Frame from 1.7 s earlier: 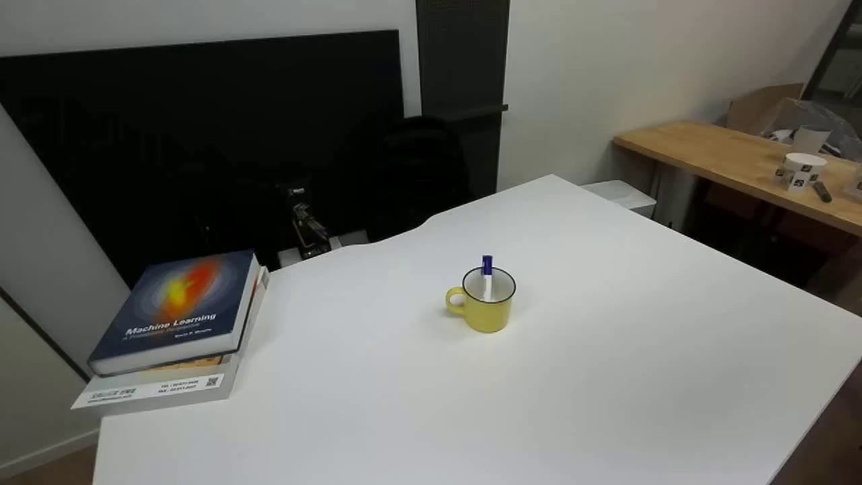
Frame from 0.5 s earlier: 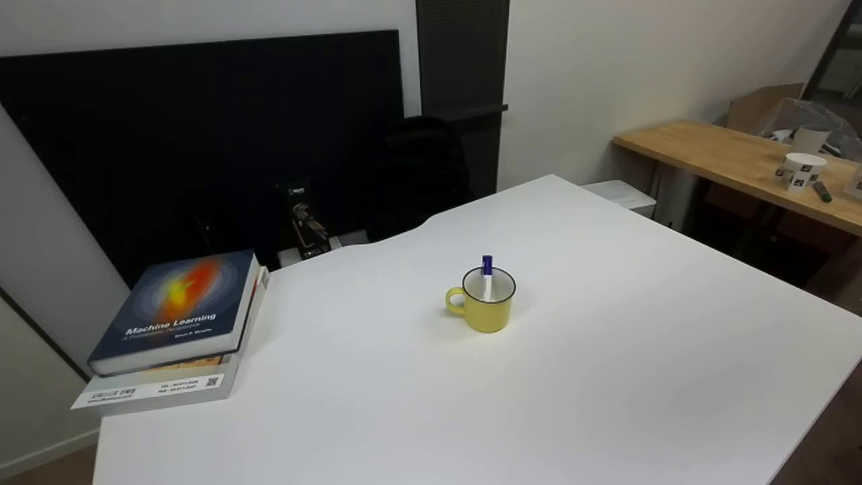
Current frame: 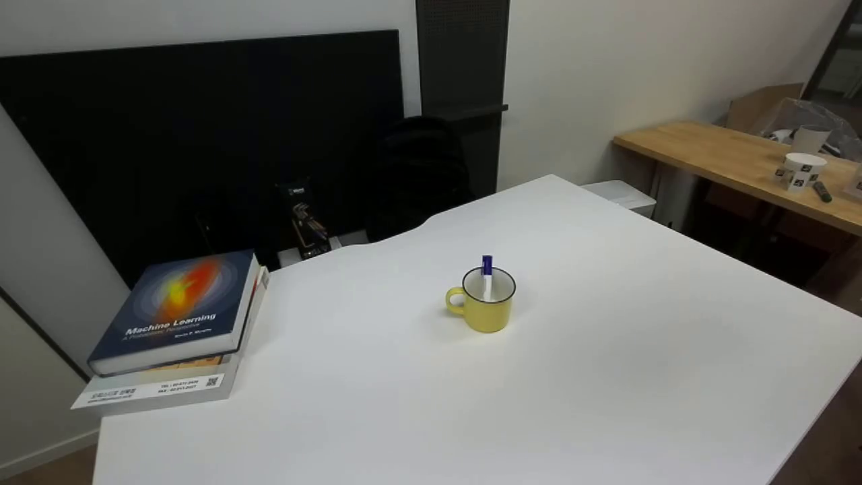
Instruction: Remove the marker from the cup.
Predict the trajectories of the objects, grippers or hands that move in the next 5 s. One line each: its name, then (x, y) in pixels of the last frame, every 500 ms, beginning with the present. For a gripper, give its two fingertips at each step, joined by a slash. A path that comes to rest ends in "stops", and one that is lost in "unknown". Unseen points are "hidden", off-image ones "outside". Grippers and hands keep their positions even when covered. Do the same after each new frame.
gripper: outside (756, 162)/(712, 183) (639, 187)/(596, 202) (594, 213)/(552, 225) (563, 226)/(520, 234) (554, 241)/(510, 248) (551, 256)/(507, 263) (539, 240)/(494, 245) (538, 239)/(493, 243) (540, 243)/(495, 248) (543, 256)/(498, 261)

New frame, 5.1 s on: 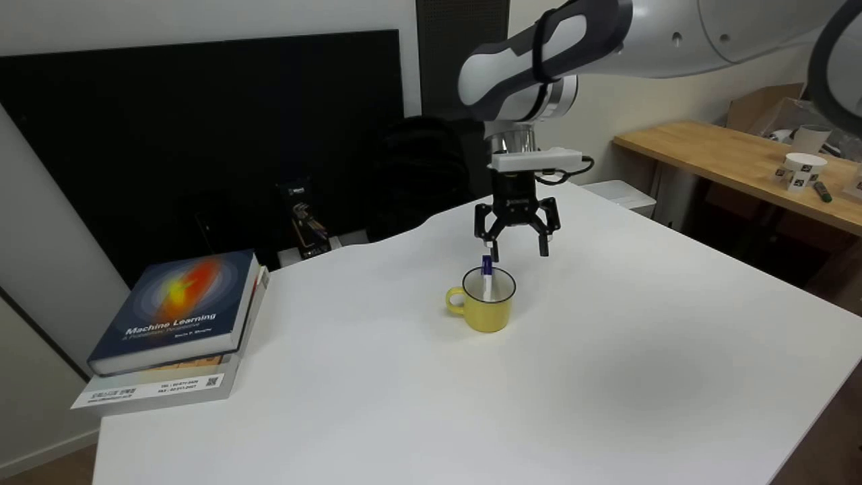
white marker with blue cap: (488, 287) (488, 287) (488, 287) (488, 287) (488, 287) (489, 287) (488, 280) (483, 268) (484, 256) (486, 265) (474, 304)
gripper: (542, 257)/(497, 262) (529, 257)/(485, 261) (519, 258)/(476, 262) (509, 268)/(486, 270) (515, 263)/(478, 266) (508, 265)/(479, 268) (499, 269)/(488, 270) (495, 259)/(485, 260) (488, 230)/(478, 231) (493, 237)/(482, 238) (474, 279)/(463, 281)

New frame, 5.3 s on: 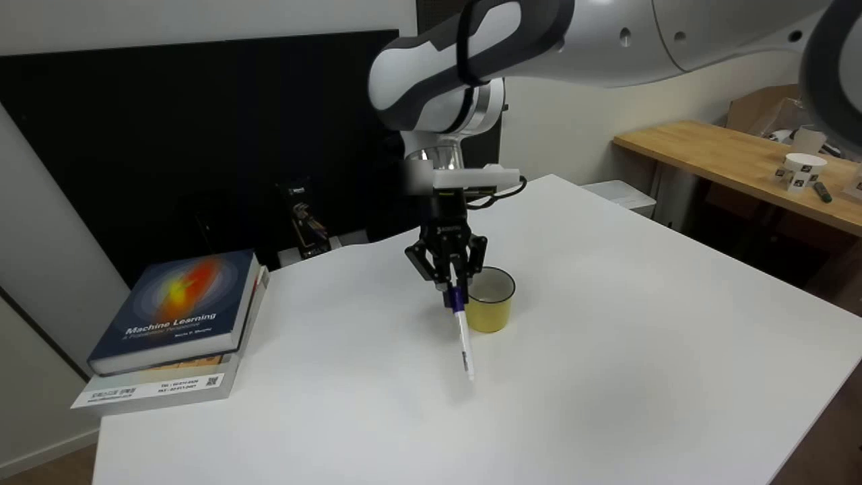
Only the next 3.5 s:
white marker with blue cap: (463, 331) (462, 354) (450, 366) (445, 373) (441, 385) stops
gripper: (463, 305)/(452, 307) (461, 327)/(451, 329) (451, 338)/(441, 340) (447, 341)/(430, 345) (458, 334)/(420, 342) (448, 303)/(405, 310) (449, 270)/(407, 278) (454, 241)/(414, 252)

